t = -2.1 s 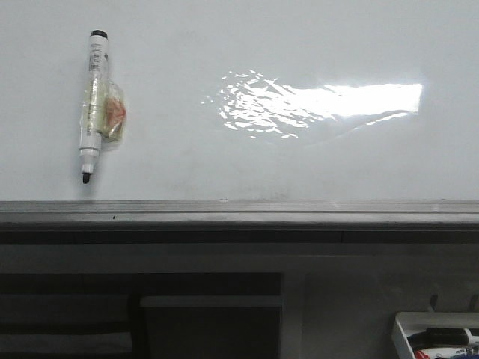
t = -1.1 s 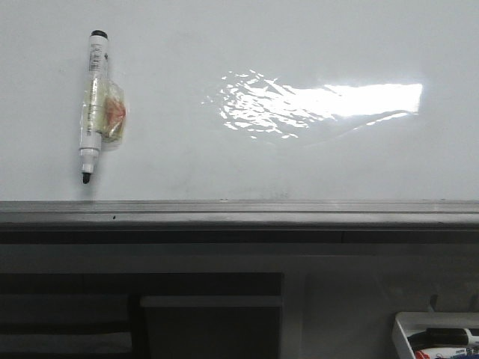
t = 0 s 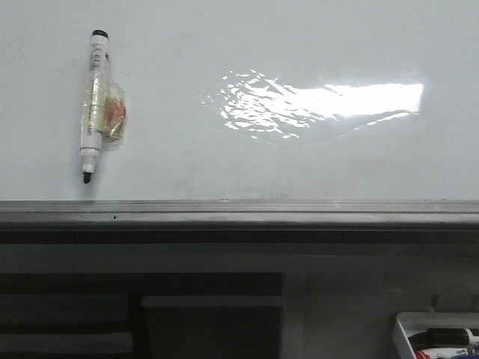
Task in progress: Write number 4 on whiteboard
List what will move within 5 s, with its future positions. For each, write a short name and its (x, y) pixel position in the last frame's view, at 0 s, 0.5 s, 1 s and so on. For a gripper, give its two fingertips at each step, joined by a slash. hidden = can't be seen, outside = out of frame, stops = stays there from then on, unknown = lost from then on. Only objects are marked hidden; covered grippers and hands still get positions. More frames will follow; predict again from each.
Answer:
white marker with taped red magnet: (93, 106) (93, 106) (93, 106) (93, 106) (93, 106) (93, 106) (98, 107) (118, 104) (171, 95) (192, 83) (192, 84)
left gripper: outside outside outside outside outside (93, 115)/(66, 110) (111, 135)/(86, 123) (126, 147)/(106, 128) (158, 161)/(139, 135) (174, 157)/(156, 123) (174, 158)/(156, 123)
right gripper: outside outside outside outside outside outside outside outside outside (262, 43)/(325, 55) (163, 43)/(228, 54)

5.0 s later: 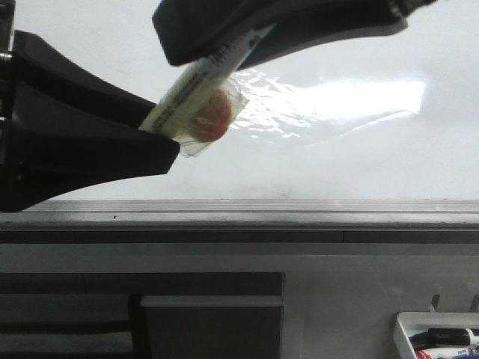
white marker with taped red magnet: (192, 84) (186, 92) (204, 87) (222, 82) (255, 74) (271, 55) (245, 53) (241, 91) (203, 58) (206, 66) (185, 79)
left gripper: (174, 158)/(156, 123) (172, 163)/(153, 126) (134, 134)/(109, 95) (96, 105)/(64, 64) (66, 82)/(29, 39) (67, 81)/(29, 39) (71, 74)/(33, 33) (107, 68)/(67, 31) (187, 154)/(151, 114) (196, 148)/(169, 122) (183, 150)/(162, 117)
right gripper: (163, 43)/(228, 54) (182, 63)/(219, 69) (199, 59)/(231, 66) (216, 55)/(244, 62) (249, 48)/(274, 55) (268, 29)/(293, 35) (240, 27)/(266, 32) (232, 64)/(262, 66) (200, 20)/(237, 24) (203, 23)/(240, 28) outside

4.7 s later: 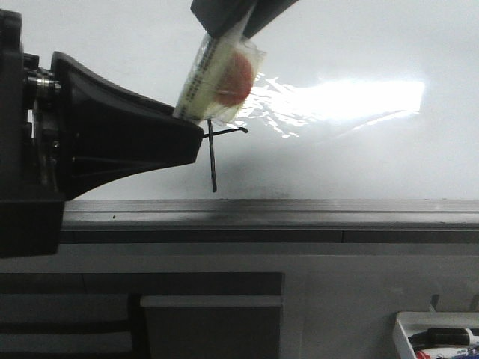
white marker with taped red magnet: (207, 69) (171, 86) (134, 103) (105, 117) stops
left gripper: (199, 146)/(177, 125) (172, 152)/(152, 111) (145, 158)/(126, 98) (117, 154)/(99, 88) (91, 107)/(60, 95) (75, 79)/(37, 99) outside outside outside outside outside

